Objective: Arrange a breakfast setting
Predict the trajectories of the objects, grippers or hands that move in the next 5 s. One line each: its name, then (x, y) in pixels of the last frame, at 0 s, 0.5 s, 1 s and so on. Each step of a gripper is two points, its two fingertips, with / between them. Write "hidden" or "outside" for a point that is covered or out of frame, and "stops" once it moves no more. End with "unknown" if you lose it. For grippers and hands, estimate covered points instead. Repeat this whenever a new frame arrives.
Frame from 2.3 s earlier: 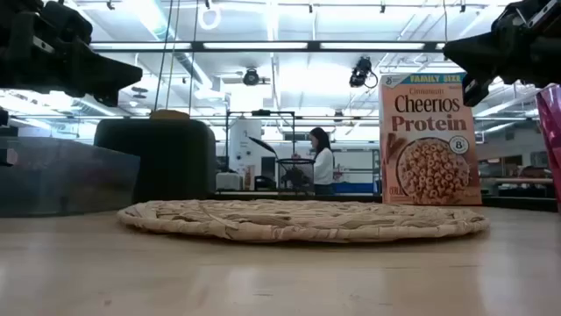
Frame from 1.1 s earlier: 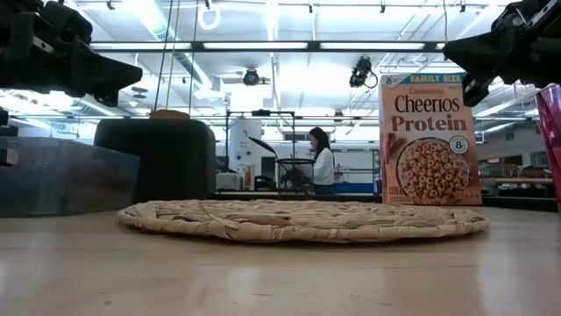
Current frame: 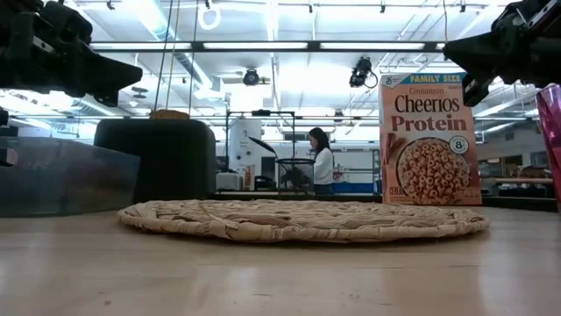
white bowl: hidden hidden hidden hidden hidden hidden hidden (328, 68) (324, 93) (317, 134) (312, 167)
robot's right gripper: (441, 48)/(439, 51) (438, 45)/(436, 48) outside outside outside outside outside (402, 69)/(401, 70) (328, 154)/(329, 154) (337, 158)/(339, 159) (333, 154)/(344, 158)

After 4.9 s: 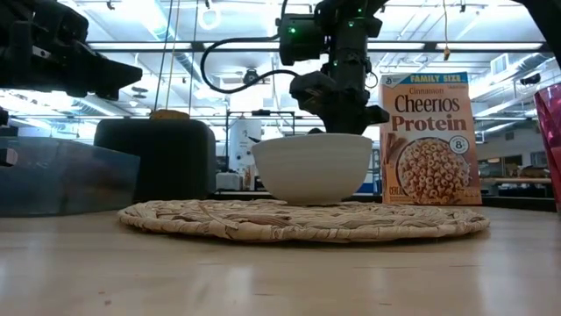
blue plate: hidden hidden hidden hidden hidden hidden hidden hidden (13, 39) (89, 56) (173, 131)
robot's left gripper: (144, 77)/(141, 76) (142, 28)/(139, 23) outside outside outside outside outside outside outside outside (71, 156)/(65, 156)
robot's right gripper: (335, 158)/(343, 160) (320, 69)/(335, 83) outside outside outside outside outside outside outside outside outside

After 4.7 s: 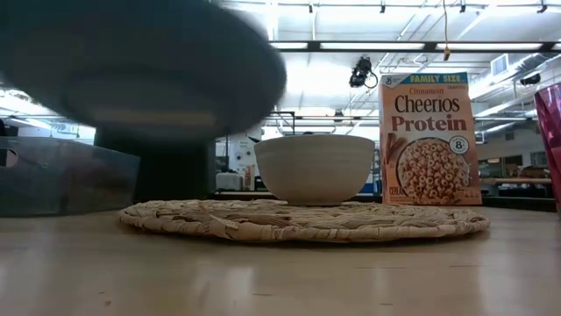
blue plate: (140, 67) (195, 175) (181, 183) stops
robot's left gripper: outside (95, 170)/(86, 170) (85, 129)/(36, 119) outside outside outside outside outside stops
robot's right gripper: outside outside outside (344, 2)/(351, 16) (261, 89)/(273, 86) (244, 139)/(257, 132) (253, 148)/(266, 141) (252, 141)/(264, 136) (257, 150)/(267, 145) (259, 147)/(265, 143) (267, 137)/(268, 136)

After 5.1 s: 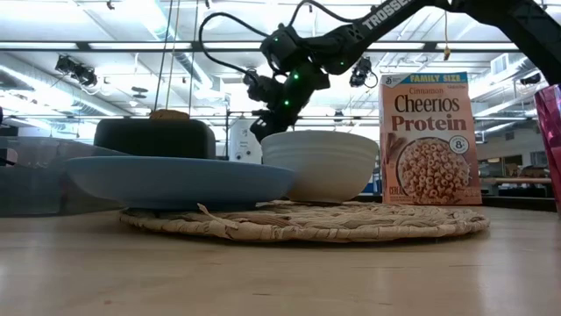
metal spoon: hidden hidden hidden (420, 117) (417, 155) (414, 193) (414, 201) stops
robot's right gripper: (268, 134)/(268, 133) (281, 71)/(282, 71) (343, 32)/(343, 33) (405, 130)/(406, 130) (391, 187)/(392, 188) (388, 184)/(399, 188) (337, 139)/(348, 146) (334, 173)/(342, 176) (333, 167)/(341, 170) (334, 49)/(341, 58) (399, 48)/(402, 50)

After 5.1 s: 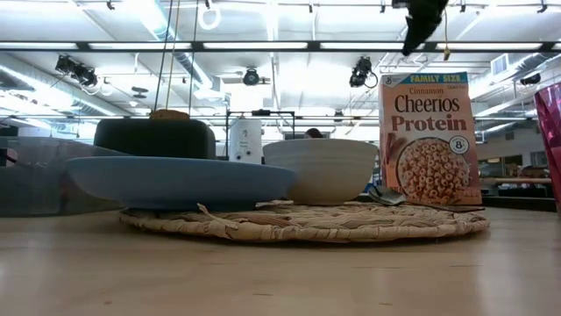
Cheerios cereal box: (429, 140) (429, 140) (430, 134) (419, 108) (402, 78) (393, 73) (384, 66) (374, 54) (364, 42) (329, 9) hidden
robot's left gripper: outside outside outside (297, 14)/outside (320, 44)/(339, 23) (334, 59)/(353, 36) (342, 57)/(360, 32) (342, 59)/(357, 41) (333, 37)/(344, 25) outside outside
robot's right gripper: (402, 56)/(404, 58) (394, 88)/(393, 89) (396, 80)/(396, 80) (396, 38)/(396, 38) outside outside outside outside outside outside outside

